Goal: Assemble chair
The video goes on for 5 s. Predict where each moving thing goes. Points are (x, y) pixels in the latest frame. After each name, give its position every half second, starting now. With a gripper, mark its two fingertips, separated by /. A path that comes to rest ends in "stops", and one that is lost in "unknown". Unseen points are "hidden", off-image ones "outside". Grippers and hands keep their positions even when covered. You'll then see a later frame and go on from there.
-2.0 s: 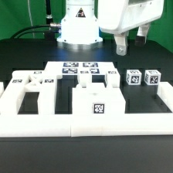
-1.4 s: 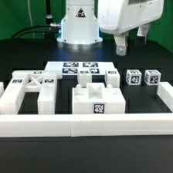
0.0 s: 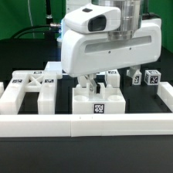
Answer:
white chair seat: (98, 100) (98, 100) (98, 100) (100, 101) (118, 104) (136, 108) (145, 108) stops
gripper: (98, 93)/(126, 86) (100, 96)/(131, 94) (110, 98)/(123, 97) (116, 98)/(117, 98) (135, 100)/(137, 100) (160, 105)/(162, 105) (165, 106)/(167, 106) (155, 78)/outside (104, 67)/(133, 64) (99, 71)/(128, 68) (93, 73)/(121, 70)

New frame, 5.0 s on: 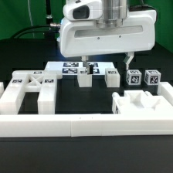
white chair leg: (112, 77) (112, 77) (112, 77) (112, 77) hidden hidden hidden hidden (126, 64) (133, 66) (141, 69)
gripper: (93, 73)/(121, 70) (100, 76)/(128, 72) (100, 77)/(127, 73) (100, 75)/(126, 72) (98, 80)/(123, 77) (106, 79)/(117, 77) (111, 64)/(123, 61) (112, 65)/(124, 62) (121, 63)/(134, 60) (129, 59)/(143, 56) (136, 57)/(150, 55)

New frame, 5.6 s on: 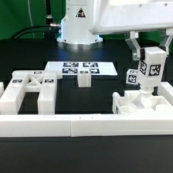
white chair seat: (145, 108) (145, 108) (148, 108) (147, 108) (147, 108) (147, 108) (147, 108) (147, 108) (146, 108) (148, 108) (150, 108)
white chair leg: (151, 71) (165, 83) (171, 89) (170, 92) (169, 92) (169, 92) (169, 92) (169, 92) (168, 92) (170, 92) (171, 92)
gripper: (144, 60)/(159, 58) (158, 70)/(171, 69) (167, 78)/outside (165, 81)/outside (155, 80)/outside (155, 71)/outside (156, 74)/outside (156, 85)/outside (166, 83)/outside (165, 83)/outside (166, 83)/outside

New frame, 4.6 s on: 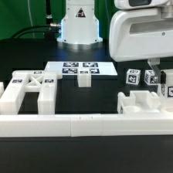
gripper: (165, 83)/outside (166, 83)/outside (165, 81)/outside (156, 80)/outside (156, 83)/outside (167, 84)/outside (166, 84)/outside (170, 84)/outside (171, 83)/outside (167, 82)/outside (167, 80)/outside

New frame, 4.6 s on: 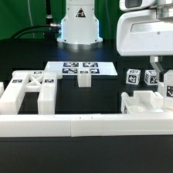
white chair seat: (152, 108) (152, 108) (151, 108) (151, 107) (151, 107) (151, 107) (151, 107) (151, 107) (150, 107) (145, 108) (145, 108)
white chair leg: (171, 92) (171, 92) (171, 92) (171, 92) (171, 92) (171, 92) (171, 92) (171, 92) (171, 92) (168, 94) (168, 94)
gripper: (167, 81)/outside (168, 80)/outside (162, 80)/outside (156, 80)/outside (160, 81)/outside (160, 82)/outside (156, 79)/outside (161, 79)/outside (166, 81)/outside (161, 83)/outside (161, 82)/outside

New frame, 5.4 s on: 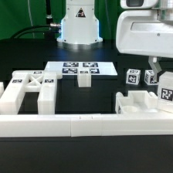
white chair seat: (147, 108) (149, 108) (151, 108) (152, 108) (152, 108) (152, 108) (152, 108) (152, 108) (152, 108) (152, 108) (151, 107)
white chair leg: (169, 94) (170, 94) (171, 94) stops
gripper: (164, 82)/outside (167, 81)/outside outside outside (169, 80)/outside (161, 82)/outside (158, 83)/outside (169, 83)/outside (169, 83)/outside (171, 81)/outside (168, 80)/outside

